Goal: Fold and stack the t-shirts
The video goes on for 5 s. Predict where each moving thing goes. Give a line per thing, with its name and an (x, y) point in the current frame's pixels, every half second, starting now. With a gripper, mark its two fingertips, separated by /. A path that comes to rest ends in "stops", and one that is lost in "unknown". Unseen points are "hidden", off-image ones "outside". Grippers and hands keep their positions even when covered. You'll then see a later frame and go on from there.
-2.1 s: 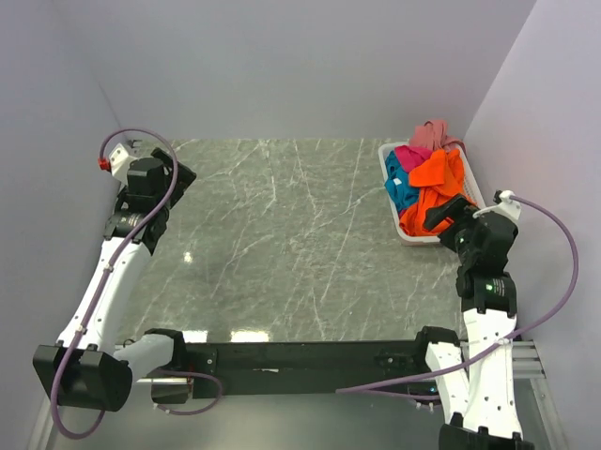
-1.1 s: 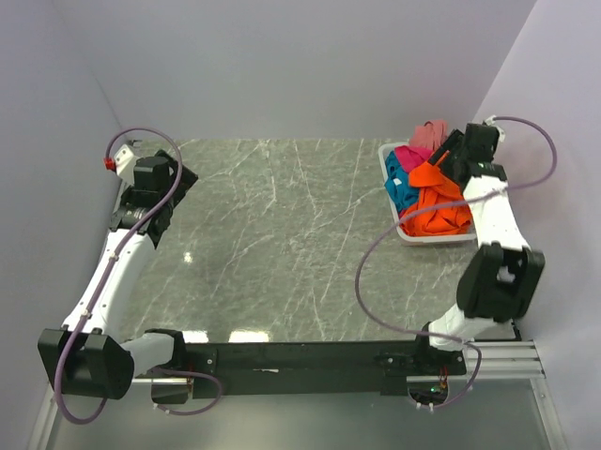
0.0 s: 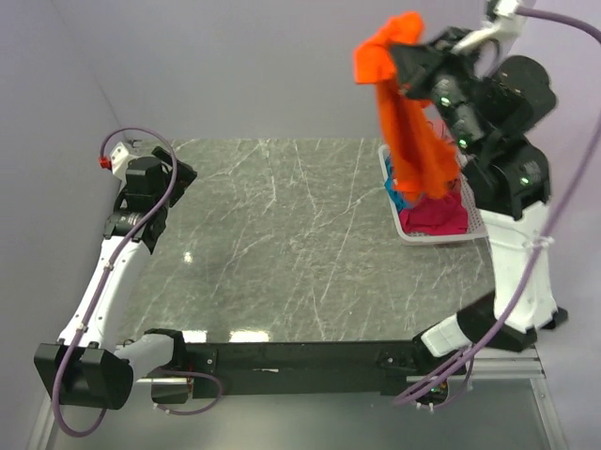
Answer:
orange t-shirt: (410, 112) (290, 167) (260, 222) (260, 222) (261, 222) (264, 215) (265, 204) (268, 210) (272, 228) (265, 244) (265, 244)
robot's left gripper: (167, 193)/(189, 167) (165, 194)/(186, 168) (181, 224)/(202, 199) (204, 260)/(223, 241) (218, 253)/(218, 253) (212, 233)/(212, 233) (153, 163)/(153, 163) (92, 132)/(92, 132) (153, 179)/(174, 156) (151, 213)/(169, 186) (176, 244)/(191, 216)
robot's right gripper: (392, 46)/(392, 46) (297, 99)/(297, 99) (337, 194)/(359, 198) (335, 207)/(358, 211) (337, 219)/(358, 223) (348, 218)/(348, 218) (378, 168)/(378, 168) (445, 129)/(445, 129) (351, 126)/(362, 128) (323, 166)/(349, 169) (316, 251)/(341, 254)

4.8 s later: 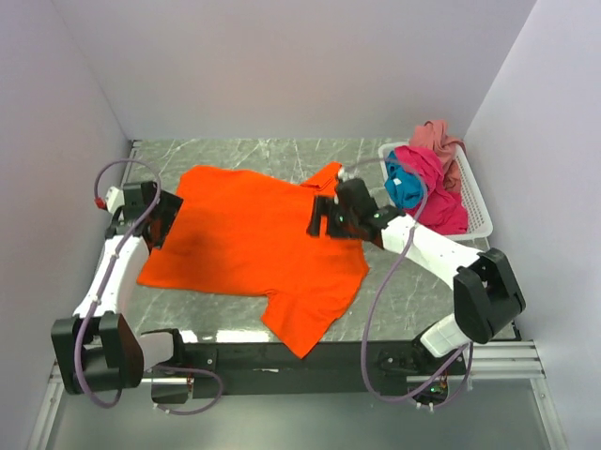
orange t-shirt: (265, 244) (265, 244) (263, 229) (264, 221) (264, 221) (264, 221) (264, 221) (264, 221) (264, 221) (264, 205) (274, 166)
robot's left gripper: (165, 234)/(179, 204) (185, 251)/(202, 226) (191, 225)/(208, 201) (173, 219)/(190, 194) (149, 274)/(159, 244) (154, 259)/(156, 254) (157, 257)/(157, 257) (158, 256)/(158, 256) (156, 255)/(156, 255) (161, 230)/(161, 230) (133, 147)/(133, 147)
robot's right gripper: (308, 230)/(334, 232) (315, 241)/(340, 246) (319, 201)/(342, 209) (320, 179)/(344, 184) (319, 209)/(344, 212) (320, 226)/(345, 228) (297, 269)/(321, 261) (302, 314)/(320, 299) (313, 305)/(314, 305) (336, 228)/(336, 228) (377, 127)/(377, 127)

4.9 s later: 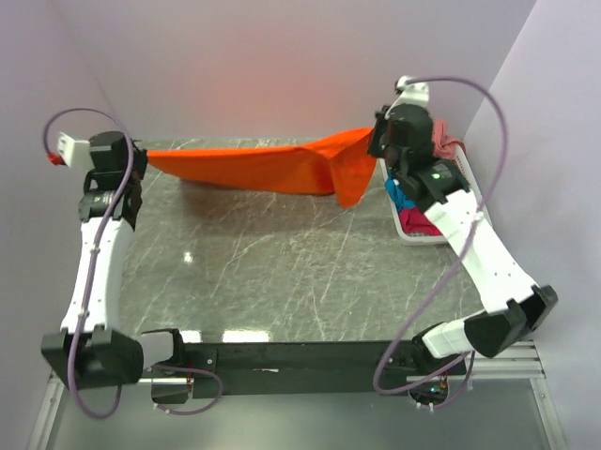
orange t-shirt: (277, 167) (254, 158) (265, 238) (263, 250) (257, 213) (255, 212) (254, 215) (247, 175) (258, 228) (262, 244) (261, 242)
robot's left gripper: (136, 151)/(136, 151) (56, 106)/(56, 106) (78, 87)/(78, 87) (172, 161)/(172, 161) (181, 156)/(181, 156) (162, 139)/(162, 139) (159, 145)/(159, 145) (60, 93)/(60, 93) (55, 113)/(55, 113) (161, 144)/(161, 144) (180, 160)/(180, 160)
robot's right gripper: (374, 132)/(374, 132) (456, 105)/(456, 105) (445, 120)/(445, 120) (351, 157)/(351, 157) (336, 162)/(336, 162) (340, 159)/(340, 159) (344, 163)/(344, 163) (419, 130)/(419, 130) (492, 153)/(492, 153) (380, 140)/(380, 140) (337, 160)/(337, 160)

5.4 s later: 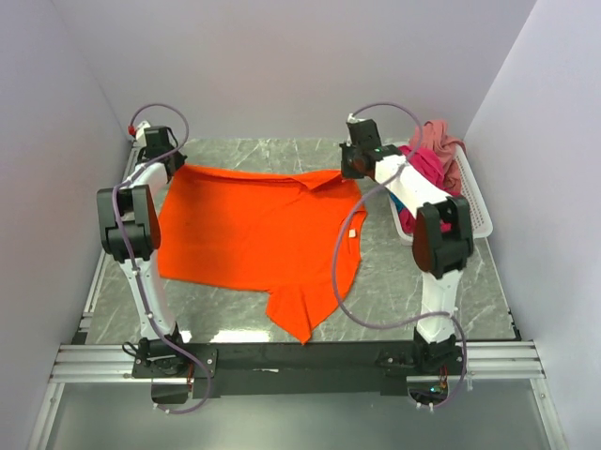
orange t-shirt: (260, 238) (259, 243) (258, 247) (257, 248) (258, 248) (259, 246) (262, 231) (265, 219) stops
robot's left gripper: (179, 161)/(179, 161) (172, 171)/(172, 171) (164, 192)/(164, 192) (147, 210)/(164, 189) (158, 197)/(176, 174) (175, 204)/(192, 182) (177, 184)/(193, 162) (147, 245)/(157, 215) (154, 270)/(161, 248) (156, 249)/(156, 249) (156, 249)/(156, 249)
robot's right gripper: (346, 175)/(346, 175) (347, 205)/(347, 205) (342, 226)/(342, 226) (326, 246)/(344, 249) (316, 208)/(336, 212) (319, 207)/(338, 211) (325, 178)/(343, 182) (312, 212)/(334, 211) (318, 248)/(340, 247) (314, 275)/(333, 269) (304, 305)/(318, 293)

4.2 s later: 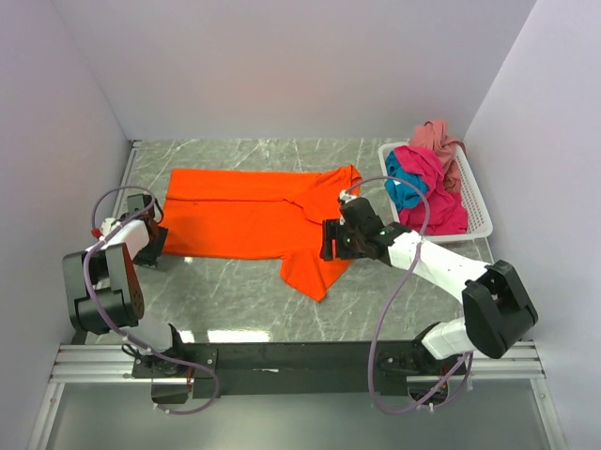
orange t-shirt: (267, 219) (267, 219) (267, 219) (267, 218) (264, 212) (262, 203) (262, 202) (262, 202) (265, 206) (270, 214) (282, 234)
robot's left gripper: (153, 264)/(160, 244) (156, 249)/(156, 249) (156, 249)/(156, 249) (152, 242)/(152, 242) (153, 232)/(153, 232) (161, 211)/(161, 211) (159, 209)/(169, 183) (167, 192)/(182, 167) (183, 192)/(200, 170) (205, 242)/(225, 219) (251, 303)/(279, 287)
robot's right gripper: (321, 255)/(342, 254) (307, 291)/(324, 281) (307, 303)/(319, 292) (317, 290)/(317, 290) (326, 242)/(326, 242) (328, 192)/(328, 192) (326, 174)/(336, 170) (318, 203)/(340, 199) (309, 215)/(331, 217) (303, 189)/(323, 193) (298, 163)/(316, 166)

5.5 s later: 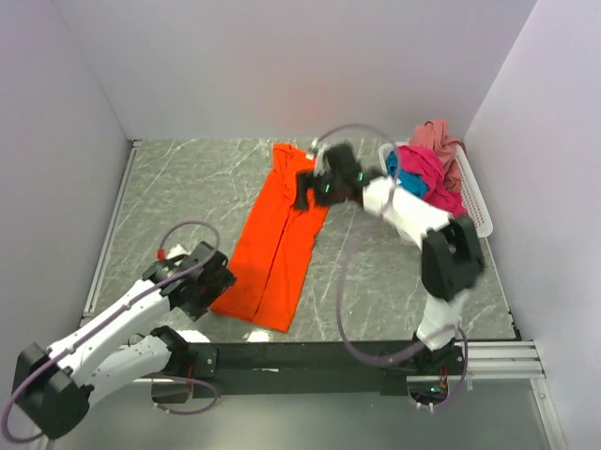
orange t-shirt: (281, 234) (281, 234) (281, 234) (282, 233) (287, 216) (290, 206) stops
robot's left gripper: (206, 309)/(230, 284) (208, 313)/(216, 304) (216, 306)/(216, 306) (219, 302)/(219, 302) (235, 246)/(235, 246) (254, 200)/(254, 200) (247, 201)/(266, 183) (228, 233)/(251, 213) (234, 247)/(241, 241) (241, 240)/(241, 240) (238, 244)/(238, 244)
robot's right gripper: (295, 209)/(318, 204) (281, 309)/(300, 293) (269, 334)/(283, 315) (283, 320)/(283, 320) (286, 271)/(286, 271) (302, 226)/(302, 226) (302, 216)/(318, 213) (300, 243)/(323, 236) (289, 267)/(309, 259) (299, 267)/(301, 266) (300, 270)/(300, 270)

